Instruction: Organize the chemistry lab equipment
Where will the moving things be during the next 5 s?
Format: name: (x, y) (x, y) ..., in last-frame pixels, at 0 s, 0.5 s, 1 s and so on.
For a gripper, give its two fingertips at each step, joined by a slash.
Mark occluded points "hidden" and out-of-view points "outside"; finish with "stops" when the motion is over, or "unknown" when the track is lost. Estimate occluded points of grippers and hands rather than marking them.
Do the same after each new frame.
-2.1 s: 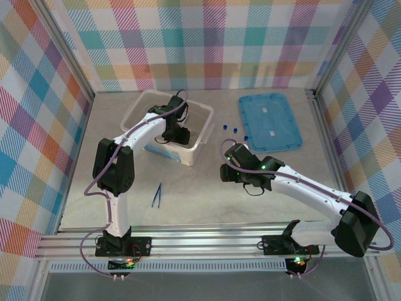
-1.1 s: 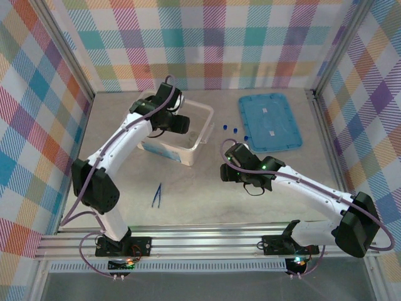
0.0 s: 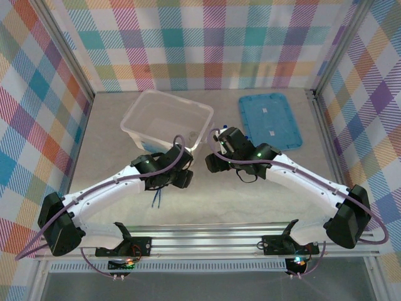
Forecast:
robot's left gripper: (172, 170)/(186, 176) (178, 174)/(193, 179) (180, 174)/(194, 179) (183, 173)/(197, 177) (185, 172)/(196, 175) (184, 174)/(194, 177) (183, 172)/(193, 176) (172, 143)/(184, 146) (161, 123)/(172, 124) (162, 121)/(172, 121) (167, 127)/(176, 127)
robot's right gripper: (210, 161)/(226, 155) (210, 163)/(228, 156) (211, 164)/(228, 157) (212, 166)/(230, 159) (212, 166)/(230, 159) (212, 165)/(230, 159) (213, 167)/(230, 160) (213, 166)/(230, 160) (213, 167)/(230, 161) (212, 168)/(229, 162) (213, 170)/(230, 164)

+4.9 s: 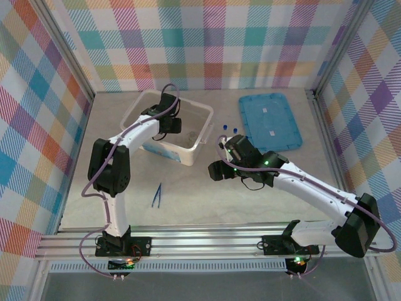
robot's left gripper: (166, 126)/(176, 126) (170, 127)/(180, 127) (173, 128)/(183, 129) (175, 128)/(187, 130) (170, 126)/(186, 128) (165, 116)/(184, 117) (160, 129)/(179, 132) (150, 149)/(170, 152) (148, 171)/(167, 174) (147, 182)/(164, 184) (150, 191)/(165, 191)
robot's right gripper: (212, 170)/(229, 165) (214, 171)/(231, 166) (214, 171)/(231, 166) (214, 172)/(231, 167) (214, 171)/(231, 166) (214, 171)/(231, 166) (211, 166)/(228, 158) (204, 163)/(220, 153) (199, 160)/(215, 149) stops

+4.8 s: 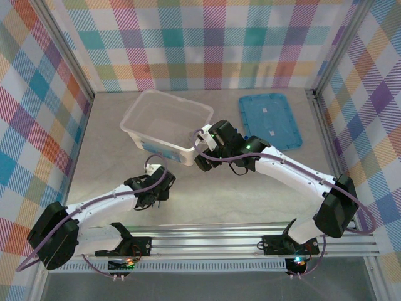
robot's left gripper: (148, 188)/(163, 189) (153, 193)/(166, 192) (153, 193)/(165, 192) (154, 194)/(163, 193) (156, 198)/(163, 197) (156, 197)/(162, 197) (157, 197)/(162, 196) (158, 193)/(162, 193) (156, 178)/(160, 177) (147, 157)/(152, 156) (149, 128)/(154, 127)
robot's right gripper: (199, 160)/(214, 147) (199, 160)/(214, 148) (199, 160)/(214, 148) (199, 160)/(214, 148) (199, 161)/(214, 149) (201, 163)/(215, 151) (201, 163)/(216, 151) (201, 163)/(216, 151) (202, 162)/(217, 149) (204, 159)/(220, 147) (210, 160)/(226, 148)

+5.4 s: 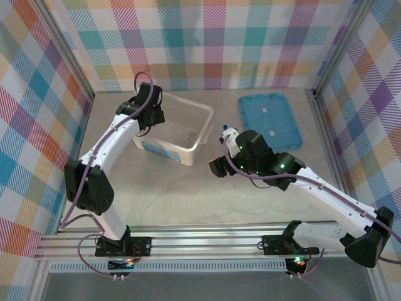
clear plastic bin: (167, 127) (167, 127) (167, 127) (167, 127) (167, 127) (165, 130) (163, 134) (161, 138) (160, 141) (160, 144) (160, 145)
blue tweezers: hidden (156, 123) (157, 123) (158, 126) (160, 133) hidden hidden hidden hidden (153, 157) (153, 157)
small glass flask: (193, 137) (193, 137) (193, 137) (193, 137) (193, 137) (190, 139) (188, 143) (187, 145) (187, 147) stops
robot's left gripper: (150, 116)/(154, 116) (153, 124)/(156, 123) (156, 125)/(160, 124) (156, 129)/(161, 128) (154, 132)/(165, 131) (155, 143)/(167, 141) (156, 147)/(168, 145) (163, 153)/(175, 152) (166, 159)/(178, 159) (163, 153)/(176, 153) (156, 141)/(170, 140)
robot's right gripper: (212, 162)/(228, 151) (212, 163)/(228, 153) (213, 164)/(229, 154) (213, 165)/(230, 154) (216, 163)/(234, 153) (218, 162)/(236, 152) (218, 161)/(237, 153) (223, 155)/(244, 149) (234, 146)/(255, 145) (259, 131)/(278, 141) (268, 135)/(277, 152)

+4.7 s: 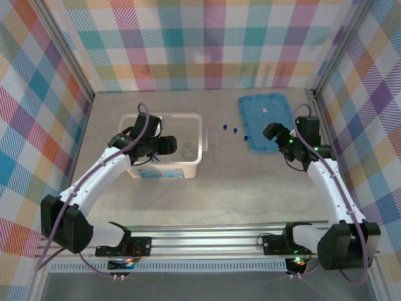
blue plastic lid: (270, 122) (270, 122) (270, 122) (270, 122) (270, 122) (270, 121) (268, 114) (269, 108) stops
robot's left gripper: (159, 146)/(173, 145) (155, 142)/(169, 141) (151, 143)/(166, 142) (150, 148)/(165, 147) (148, 147)/(165, 148) (148, 147)/(165, 148) stops
robot's right gripper: (267, 132)/(281, 146) (268, 136)/(274, 154) (268, 139)/(271, 158) (269, 137)/(271, 155) (270, 134)/(271, 152) (270, 131)/(271, 149) (271, 122)/(273, 139) (274, 113)/(275, 130) (275, 113)/(275, 126) (275, 115)/(274, 125) (275, 120)/(274, 122)

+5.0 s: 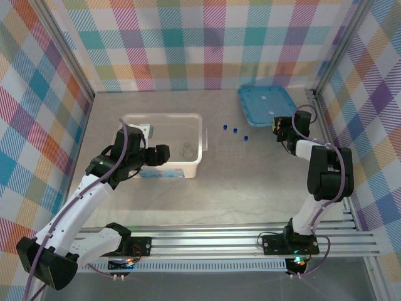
blue plastic lid: (269, 106) (275, 92) (281, 79) (244, 76) (194, 81) (154, 92) (158, 89) (160, 98) (159, 101) (157, 101) (155, 101)
robot's left gripper: (149, 150)/(166, 150) (148, 149)/(166, 150) (144, 144)/(165, 143) (151, 137)/(172, 137) (142, 132)/(164, 129) (130, 125)/(146, 116) (139, 118)/(140, 104) (135, 106)/(131, 92) (135, 106)/(134, 93) (136, 107)/(136, 102) (137, 107)/(137, 102)
robot's right gripper: (275, 120)/(274, 122) (278, 116)/(278, 117) (289, 105)/(289, 106) (265, 94)/(266, 95) (221, 111)/(223, 111) (191, 116)/(193, 114) (188, 111)/(189, 110) (185, 116)/(186, 115) (180, 118)/(181, 117) stops

